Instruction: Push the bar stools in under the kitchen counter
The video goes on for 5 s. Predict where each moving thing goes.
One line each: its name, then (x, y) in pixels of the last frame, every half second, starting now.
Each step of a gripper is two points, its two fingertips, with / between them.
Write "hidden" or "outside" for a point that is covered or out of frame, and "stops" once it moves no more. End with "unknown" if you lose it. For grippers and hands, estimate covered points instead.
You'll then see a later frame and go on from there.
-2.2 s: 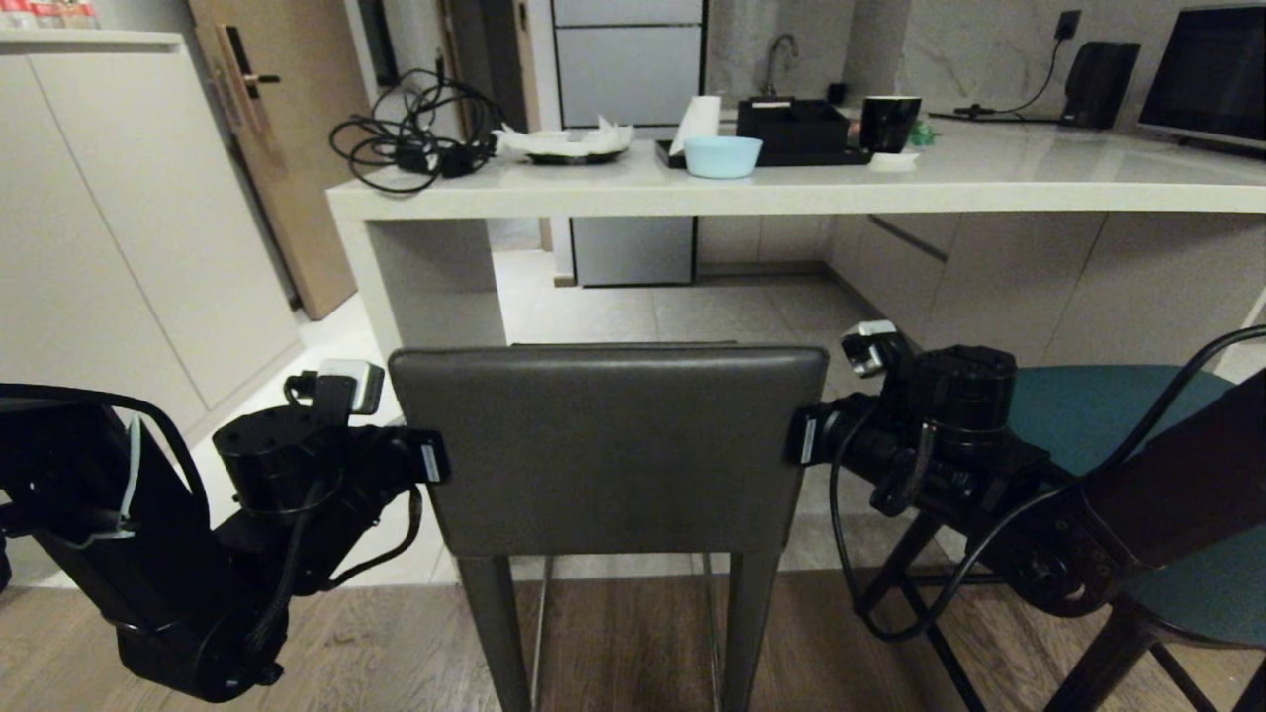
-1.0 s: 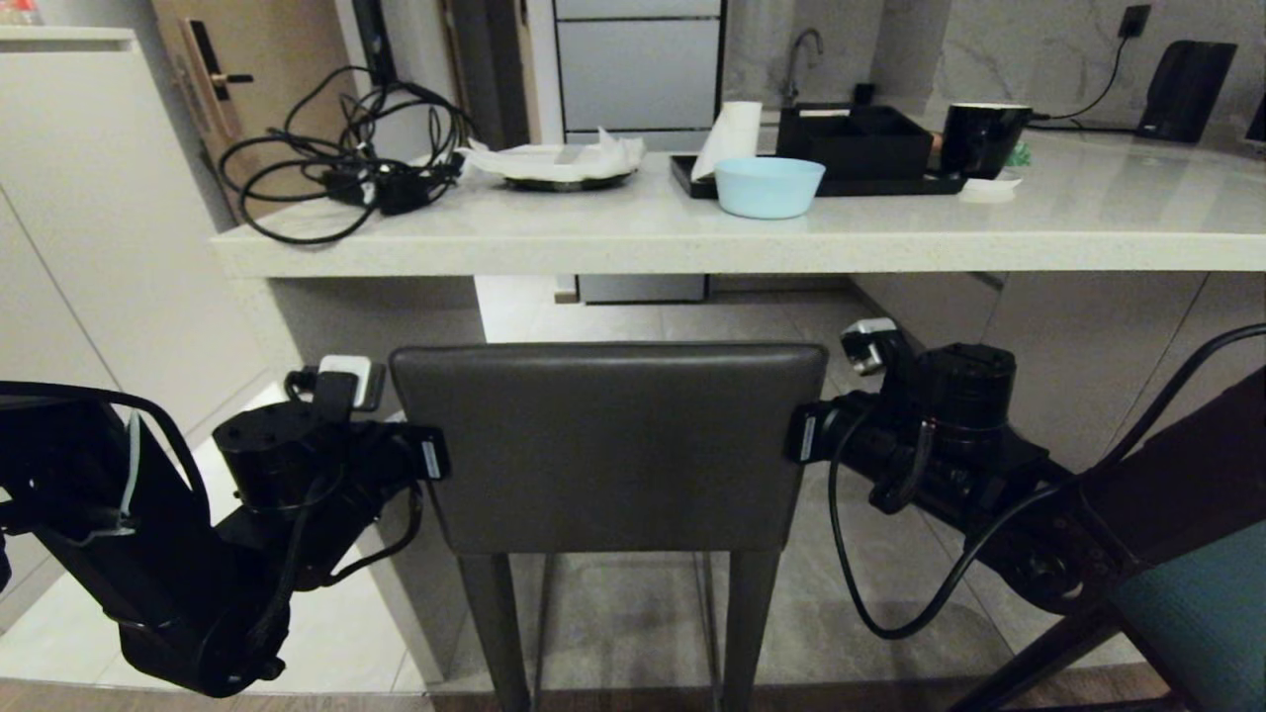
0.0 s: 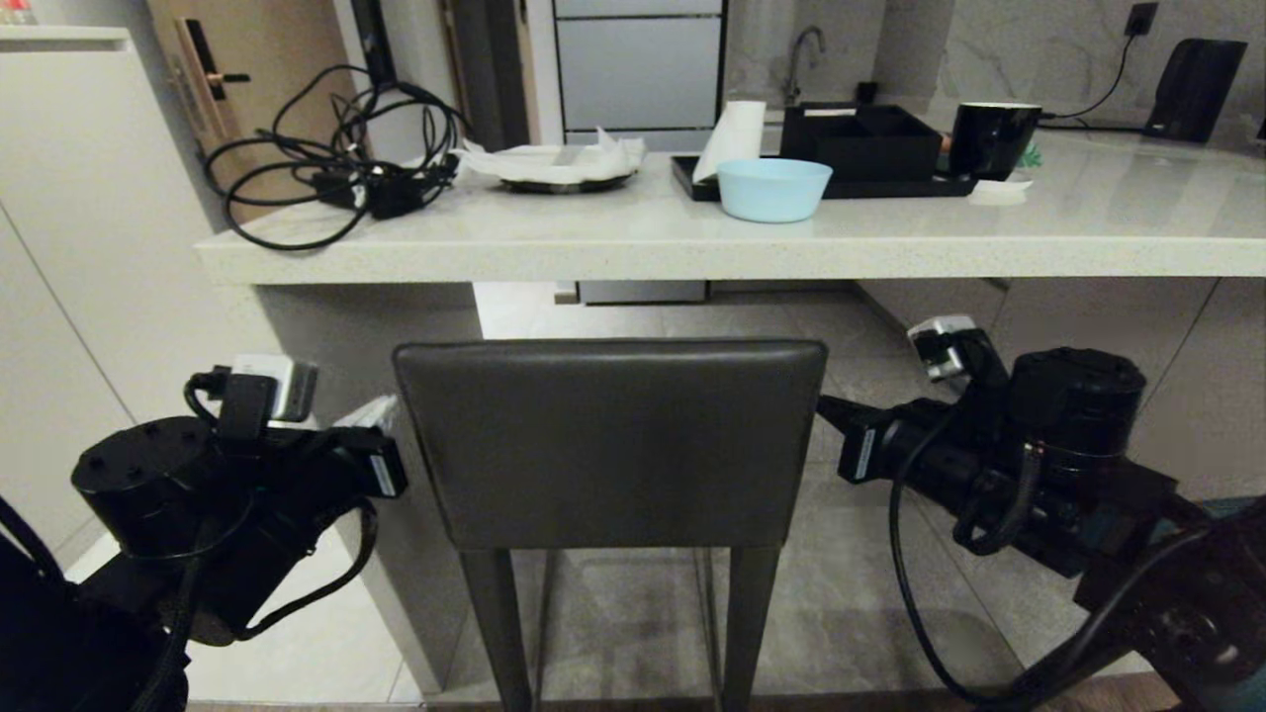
dark gray bar stool: (611, 500) (611, 500) (611, 500) (611, 500) (611, 500) (611, 500) (611, 497) (611, 492) (613, 450) (613, 408) (613, 400)
teal bar stool: (1264, 694) (1264, 694) (1264, 694) (1264, 694) (1264, 694) (1264, 694) (1261, 689) (1254, 682) (1205, 626) (1162, 577) (1151, 566)
robot's left gripper: (394, 391)/(397, 391) (329, 391)/(333, 392) (181, 391)/(185, 391) outside outside outside outside outside stops
robot's right gripper: (818, 388)/(819, 388) (916, 358)/(918, 358) (1064, 367)/(1067, 366) outside outside outside outside outside stops

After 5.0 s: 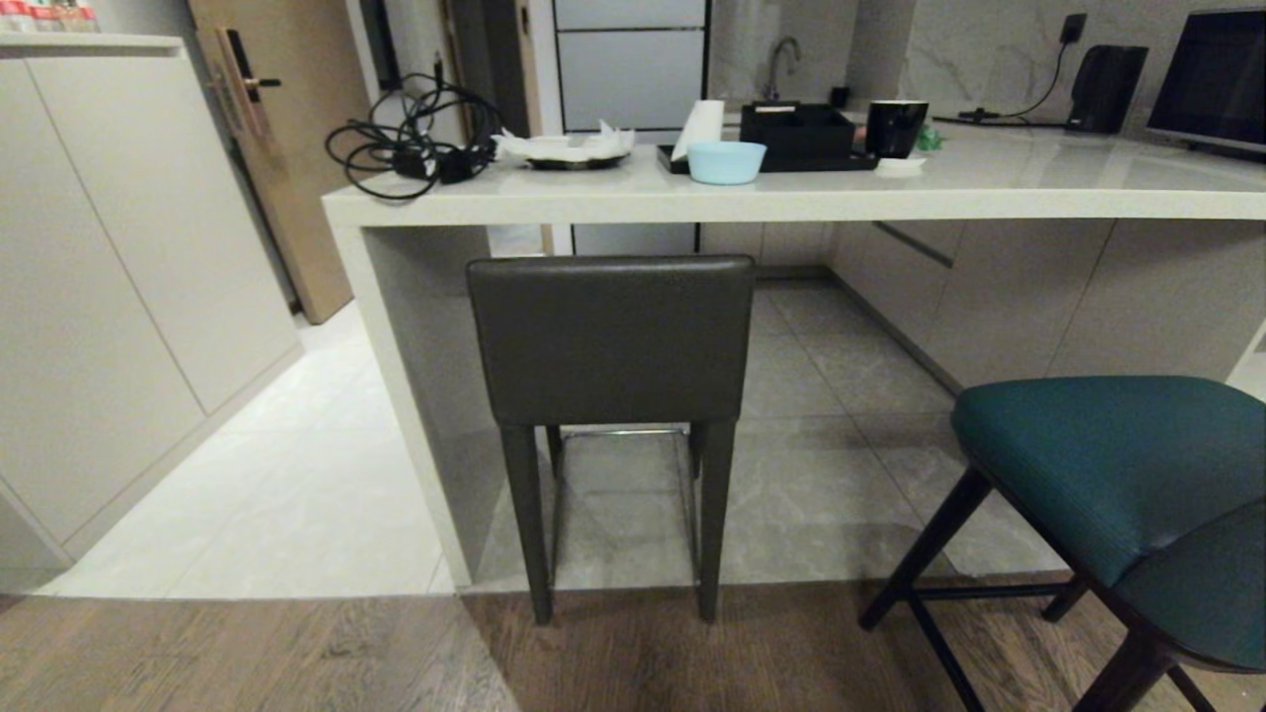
dark gray bar stool: (613, 400) (581, 400) (518, 401) (461, 401) (412, 401) (364, 401) (317, 401) (292, 401) stops
teal bar stool: (1151, 566) (1128, 570) (1083, 578) (1041, 584) (991, 589) (929, 593) (832, 596) (768, 598) (761, 599) stops
robot's left gripper: outside outside outside outside outside outside outside outside outside outside (99, 606)/(104, 606)

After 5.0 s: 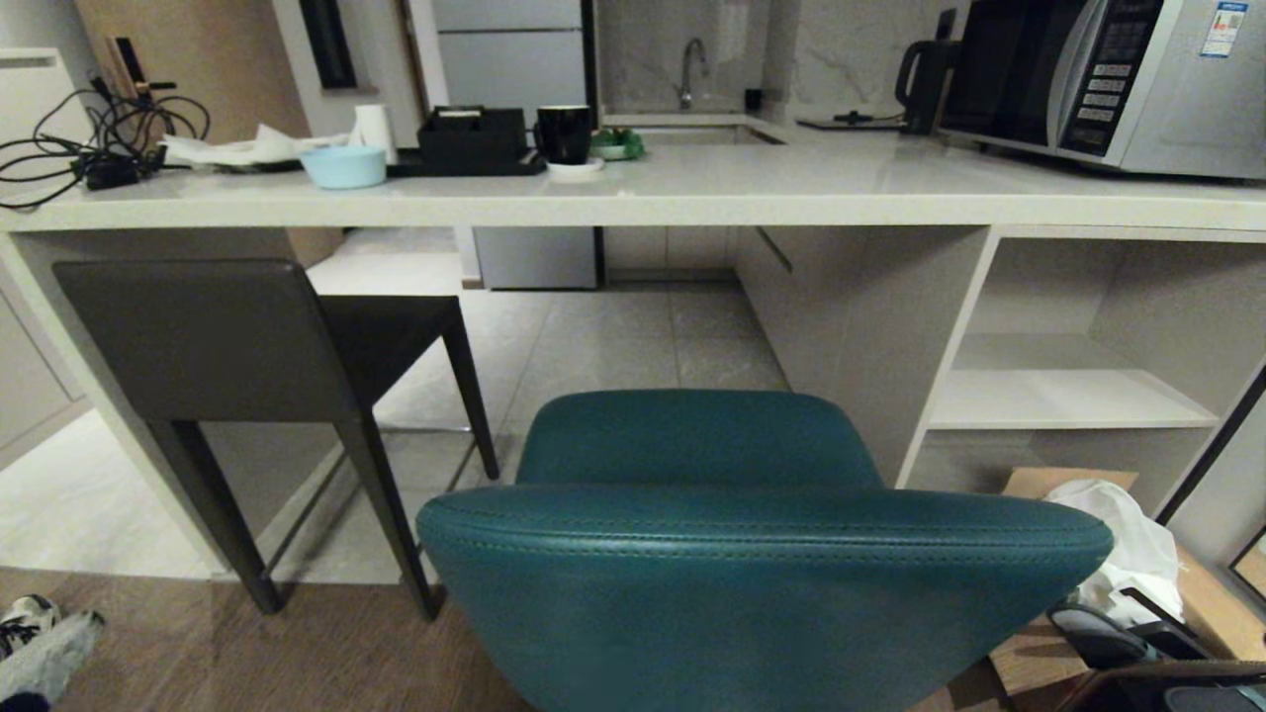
teal bar stool: (754, 599) (754, 599) (754, 599) (750, 596) (728, 579) (709, 559) (734, 554) (734, 546) (726, 548) (718, 544) (708, 537)
robot's left gripper: (99, 606)/(104, 606) (303, 468)/(306, 468) (423, 486)/(426, 486) (449, 489)/(452, 490) (466, 496)/(469, 496) (495, 512)/(499, 512) (522, 482)/(525, 483) (507, 415)/(510, 415) (482, 429)/(485, 429) (516, 546)/(519, 548) (485, 519)/(488, 520)
robot's right gripper: outside (1115, 459)/(1116, 459) (1005, 477)/(1007, 476) (970, 483)/(972, 483) (933, 454)/(934, 453) (898, 399)/(899, 398) (914, 442)/(915, 442) (935, 462)/(936, 462) (934, 466)/(936, 465) (915, 433)/(917, 432) (909, 448)/(911, 447)

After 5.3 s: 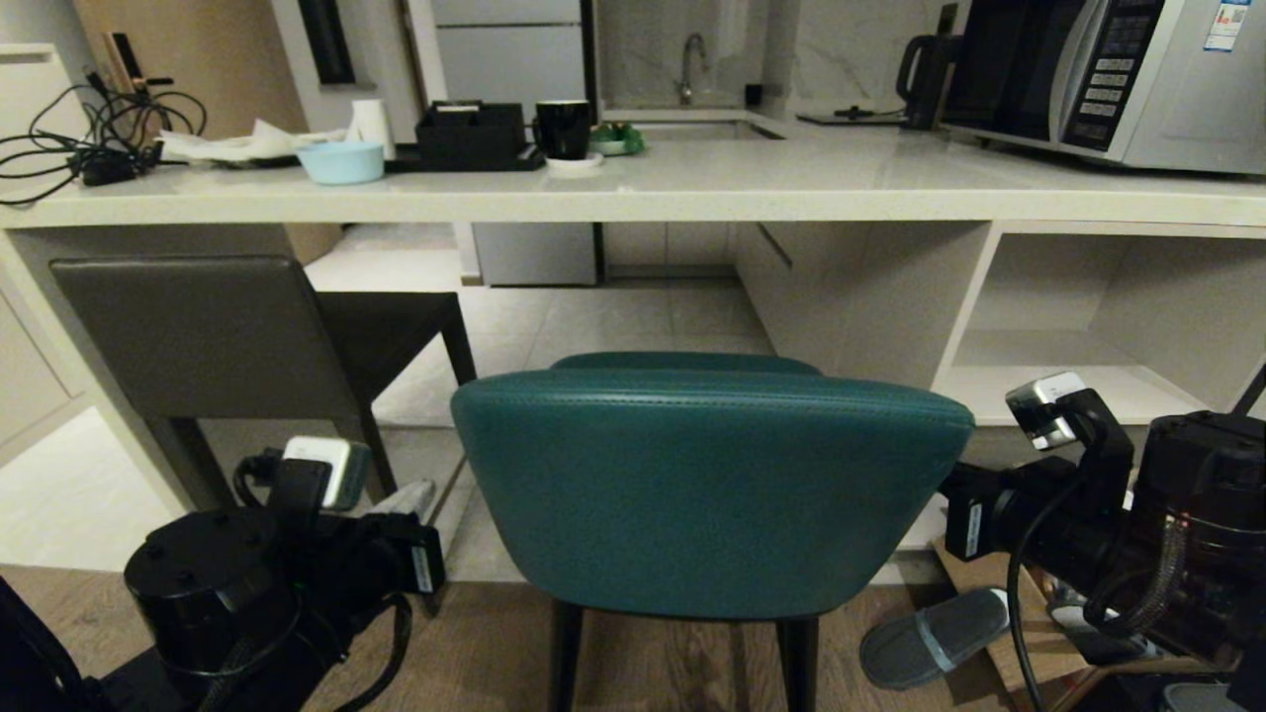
dark gray bar stool: (291, 400) (291, 400) (291, 400) (291, 400) (291, 400) (291, 400) (291, 400) (291, 400) (245, 433) (205, 474) (179, 501)
teal bar stool: (702, 534) (705, 532) (703, 523) (701, 513) (706, 506) (711, 496) (710, 491) (708, 500) stops
robot's left gripper: (433, 477)/(436, 477) (448, 402)/(451, 402) (473, 399)/(476, 400) (492, 404)/(495, 404) (502, 401)/(505, 401) (509, 368)/(512, 369) (499, 354)/(502, 354) (495, 370)/(498, 370) stops
robot's right gripper: (909, 448)/(911, 447) (904, 440)/(906, 439) (884, 415)/(886, 415) (863, 390)/(864, 389) (870, 403)/(872, 402) (876, 404)/(878, 404) stops

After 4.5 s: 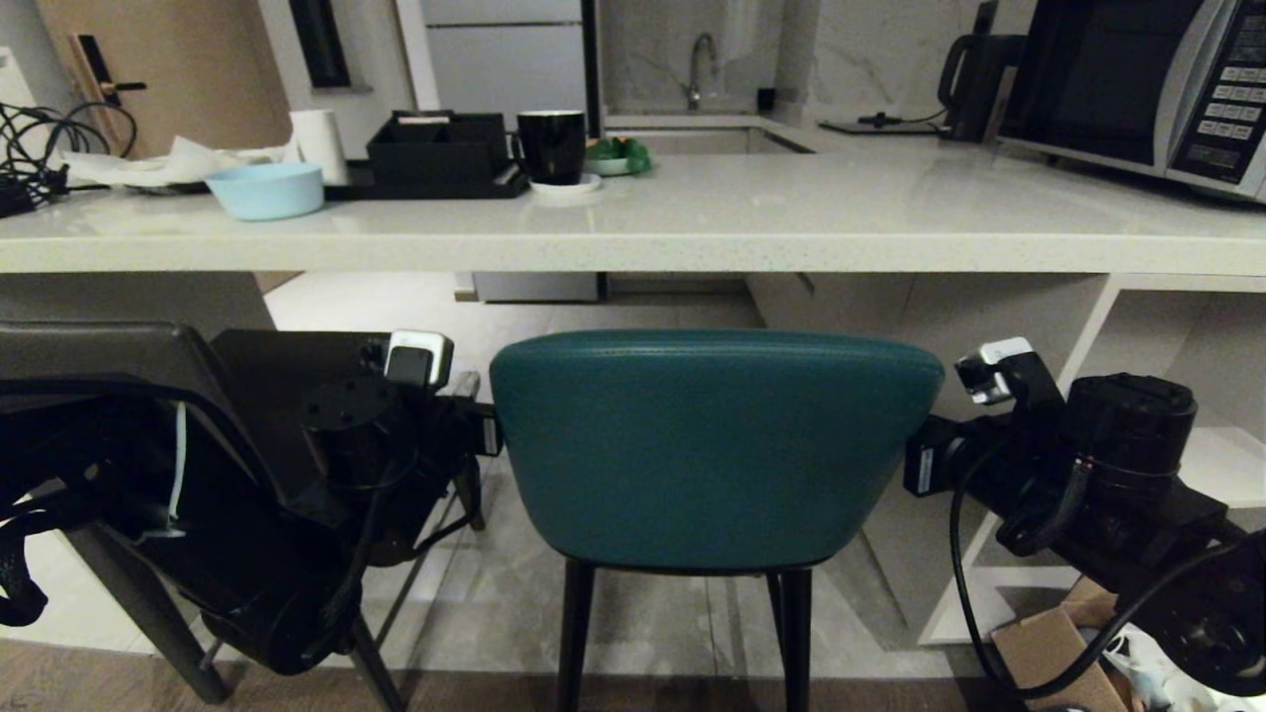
dark gray bar stool: (202, 477) (178, 503) (160, 522) stops
robot's left gripper: (491, 367)/(494, 367) (493, 363)/(496, 363) (487, 365)/(490, 365) (440, 357)/(443, 357) (340, 352)/(344, 352) (58, 392)/(64, 391) outside outside outside stops
robot's right gripper: (877, 407)/(878, 406) (881, 411)/(883, 411) (889, 416)/(891, 415) (936, 389)/(938, 389) (1033, 379)/(1035, 378) (1243, 389)/(1246, 389) outside outside outside stops

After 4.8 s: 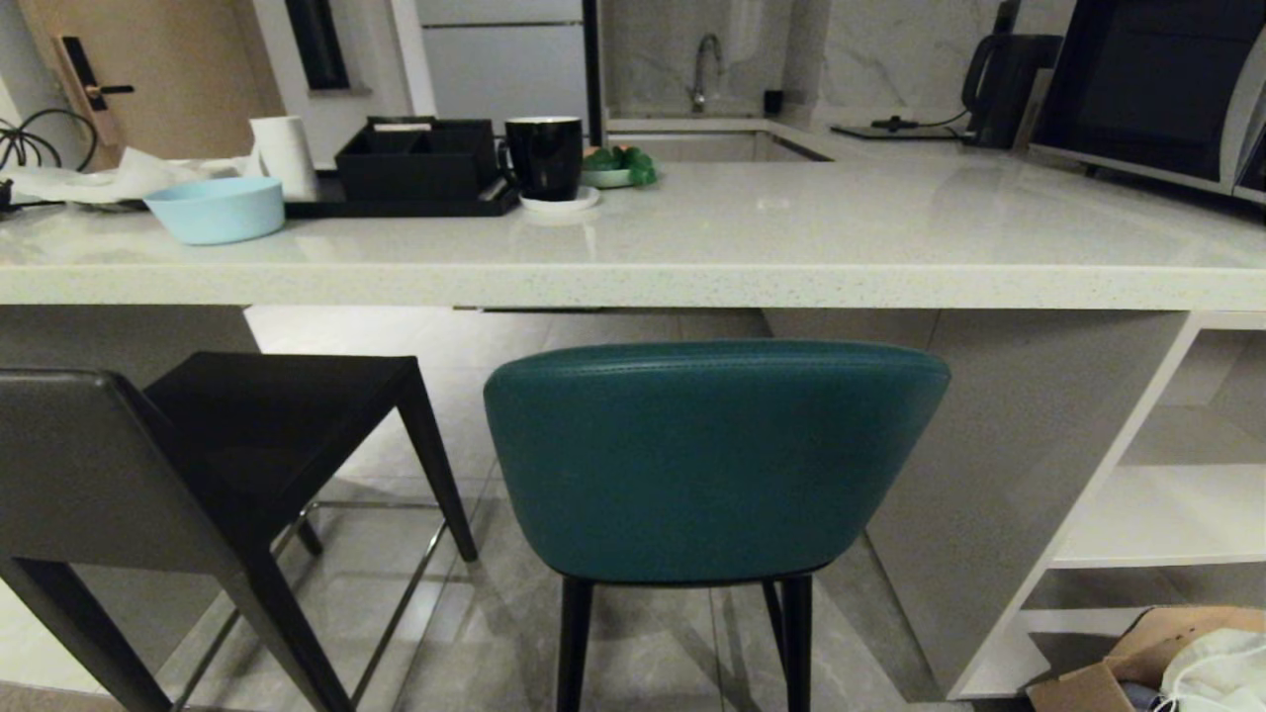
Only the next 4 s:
dark gray bar stool: (160, 522) (160, 522) (182, 499) (203, 480) (220, 474) (245, 469) (295, 469) (324, 484) (344, 516)
teal bar stool: (706, 512) (706, 512) (697, 487) (695, 467) (709, 460) (736, 454) (805, 453) (824, 468) (813, 502)

